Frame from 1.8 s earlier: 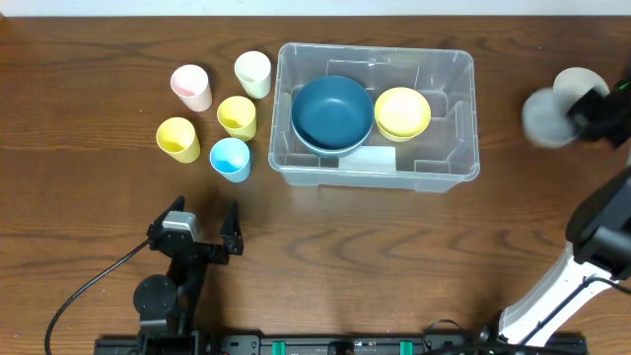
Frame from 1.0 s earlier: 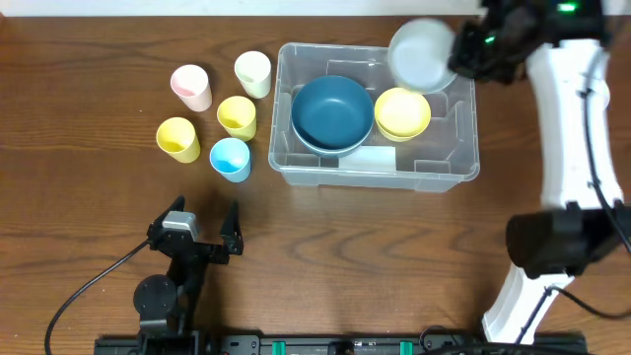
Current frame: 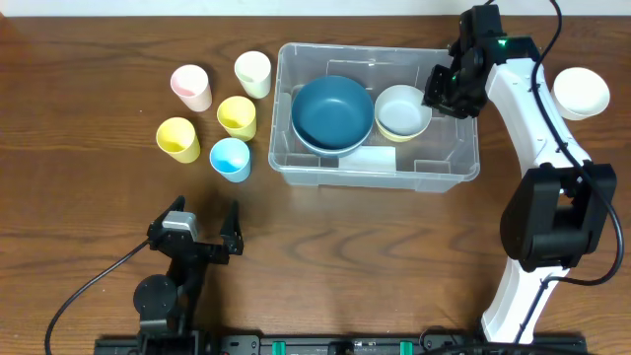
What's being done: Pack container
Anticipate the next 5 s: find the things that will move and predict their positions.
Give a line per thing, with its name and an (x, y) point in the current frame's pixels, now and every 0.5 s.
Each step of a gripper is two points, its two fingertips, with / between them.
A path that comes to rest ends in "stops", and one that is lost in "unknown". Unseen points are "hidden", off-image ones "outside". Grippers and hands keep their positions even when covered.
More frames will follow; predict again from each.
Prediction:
small white bowl: (580, 94) (580, 94) (580, 94) (579, 94) (578, 94) (576, 100) (574, 110) (573, 63) (491, 30) (441, 54) (421, 79)
robot's right gripper: (421, 102)/(437, 109) (439, 36)/(481, 57) (585, 63)/(624, 99) (578, 99)/(610, 133) (590, 102)/(621, 136) (583, 114)/(611, 144) (594, 131)/(597, 134) (600, 102)/(600, 102) (498, 37)/(498, 37) (445, 75)/(445, 75) (436, 97)/(436, 97)

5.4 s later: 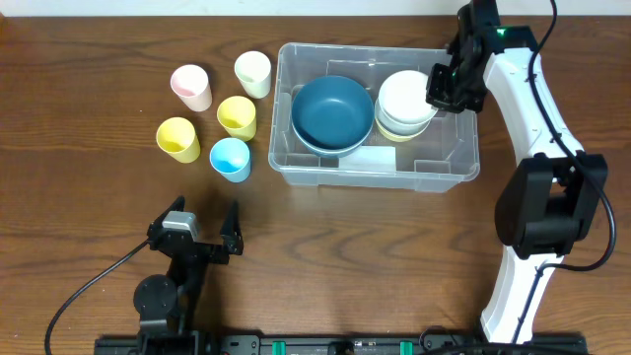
robot's left gripper: (184, 198)/(233, 204) (184, 198)/(233, 204) (184, 198)/(233, 204) (184, 198)/(233, 204) (184, 198)/(233, 204) (191, 196)/(240, 206) (184, 174)/(237, 187) (185, 181)/(230, 166) (195, 173)/(236, 155) (183, 172)/(225, 153) (184, 165)/(226, 147)
robot's right gripper: (430, 106)/(434, 107) (417, 102)/(441, 110) (490, 46)/(544, 69) (600, 124)/outside (572, 176)/(612, 219) stops

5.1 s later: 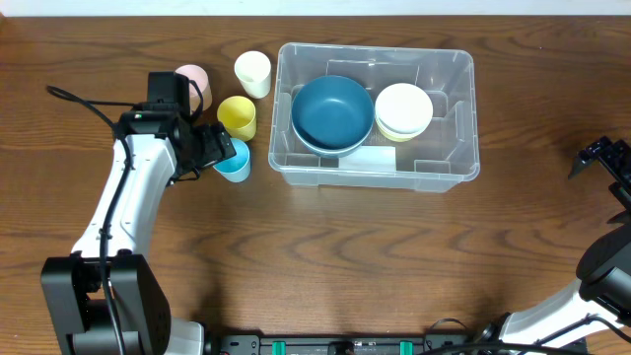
light blue cup: (231, 160) (231, 160) (222, 148) (211, 133) (271, 110) (386, 122) (386, 139) (378, 149) (373, 157) stops
robot's left gripper: (185, 165)/(227, 147) (197, 175)/(227, 163) (211, 170)/(212, 170) (200, 150)/(201, 150) (251, 104)/(252, 104) (371, 112)/(372, 113) (372, 129)/(373, 129) (363, 139)/(364, 139) (357, 139)/(363, 140) (355, 134)/(365, 137) (303, 113)/(318, 113)

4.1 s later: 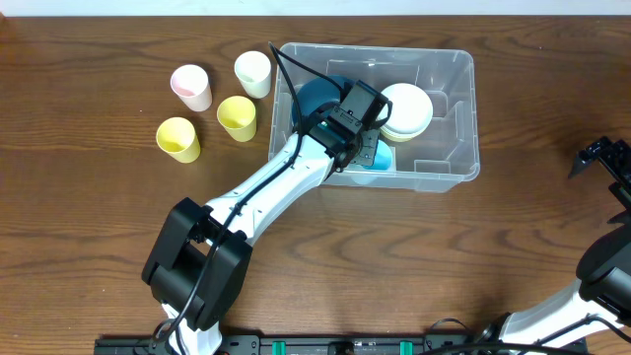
yellow cup: (178, 140) hidden hidden (178, 140) (178, 140) (179, 140) (176, 132) (223, 102) (324, 112) (369, 136) (370, 143)
robot's left gripper: (357, 139)/(363, 140) (353, 128)/(365, 130) (281, 112)/(302, 111) (168, 125)/(191, 112) (153, 147)/(174, 132) (157, 155)/(176, 141) (173, 154)/(174, 154) (169, 85)/(170, 84) (347, 105)/(348, 105) (358, 128)/(359, 128) (353, 142)/(356, 143)

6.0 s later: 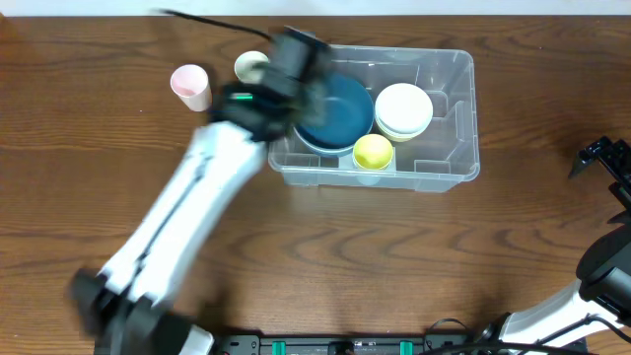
yellow cup: hidden hidden (237, 120) (237, 122) (287, 122) (338, 122) (371, 128) (374, 142) (375, 150) stops
robot's left gripper: (279, 83)/(308, 83) (203, 91)/(232, 83) (197, 115)/(224, 106) (220, 129)/(227, 127) (208, 94)/(209, 94) (320, 84)/(321, 84) (358, 123)/(360, 123) (357, 133)/(359, 133) (343, 131)/(367, 136) (233, 68)/(271, 63) (148, 81)/(182, 66)

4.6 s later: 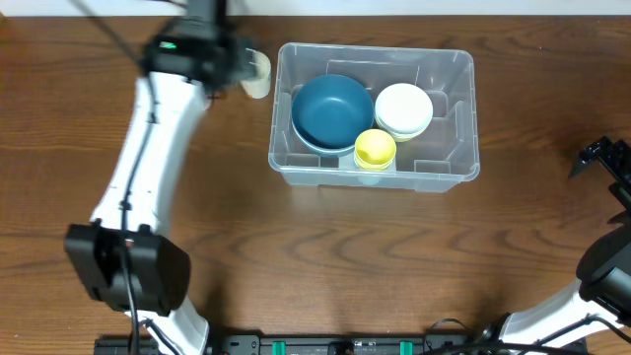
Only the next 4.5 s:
pink cup: (191, 88) (191, 88) (193, 88) (196, 90) (196, 85) (227, 67) (314, 45) (373, 83) (433, 120) (429, 138)
robot's left gripper: (197, 65)/(236, 55) (152, 90)/(186, 74) (163, 101)/(195, 87) (178, 106)/(199, 96) (189, 101)/(189, 101) (163, 51)/(164, 50) (298, 43)/(299, 43) (393, 75)/(395, 75) (419, 107)/(420, 107) (412, 129)/(413, 129)

